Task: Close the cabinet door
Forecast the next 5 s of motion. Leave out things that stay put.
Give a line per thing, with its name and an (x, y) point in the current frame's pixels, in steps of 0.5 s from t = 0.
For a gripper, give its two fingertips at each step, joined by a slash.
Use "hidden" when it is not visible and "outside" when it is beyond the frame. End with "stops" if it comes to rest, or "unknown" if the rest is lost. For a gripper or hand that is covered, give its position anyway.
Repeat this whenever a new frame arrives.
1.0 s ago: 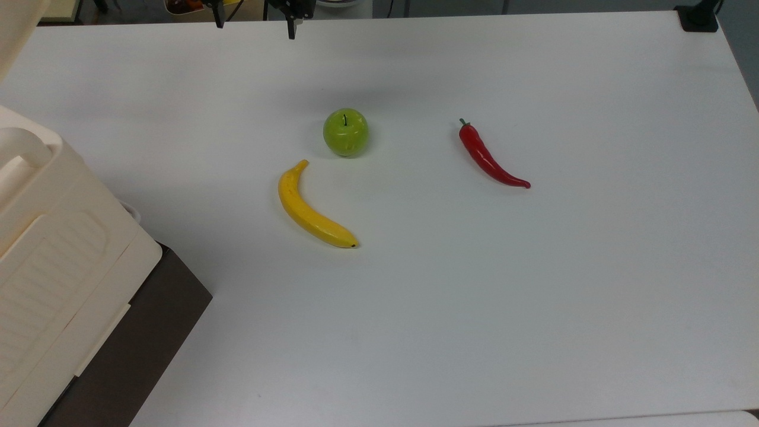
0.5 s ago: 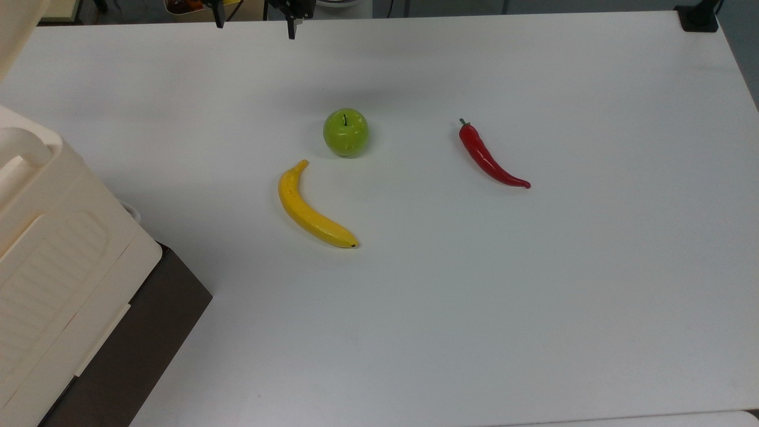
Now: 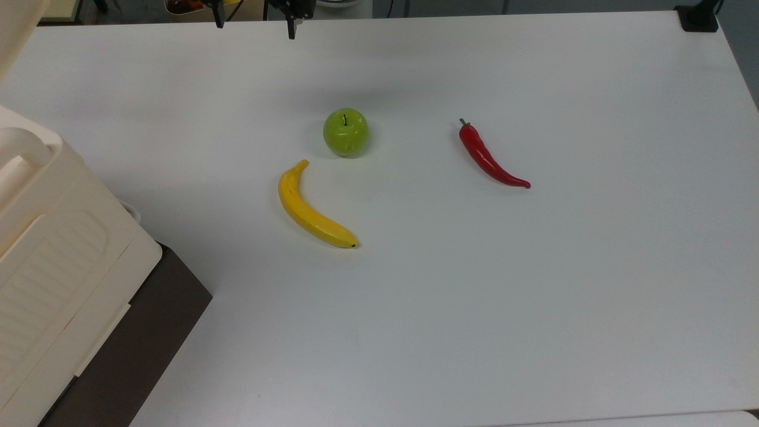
cream cabinet door: (12, 26) (12, 26) (12, 26) (12, 26) (12, 26) (12, 26) (12, 26) (12, 26) (17, 27) (46, 46) (68, 122)
gripper: (225, 23)/(290, 33) (226, 23)/(290, 33) (247, 32)/(262, 35) (222, 22)/(223, 22) outside outside outside outside outside outside outside

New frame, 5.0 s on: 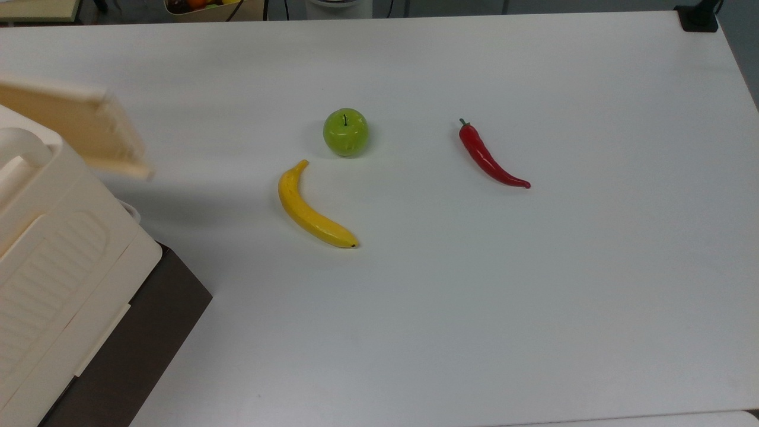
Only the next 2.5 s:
gripper: outside outside (64, 72)/(64, 72) (223, 48)/(225, 48) (314, 14)/(317, 14) (289, 2)/(334, 4)

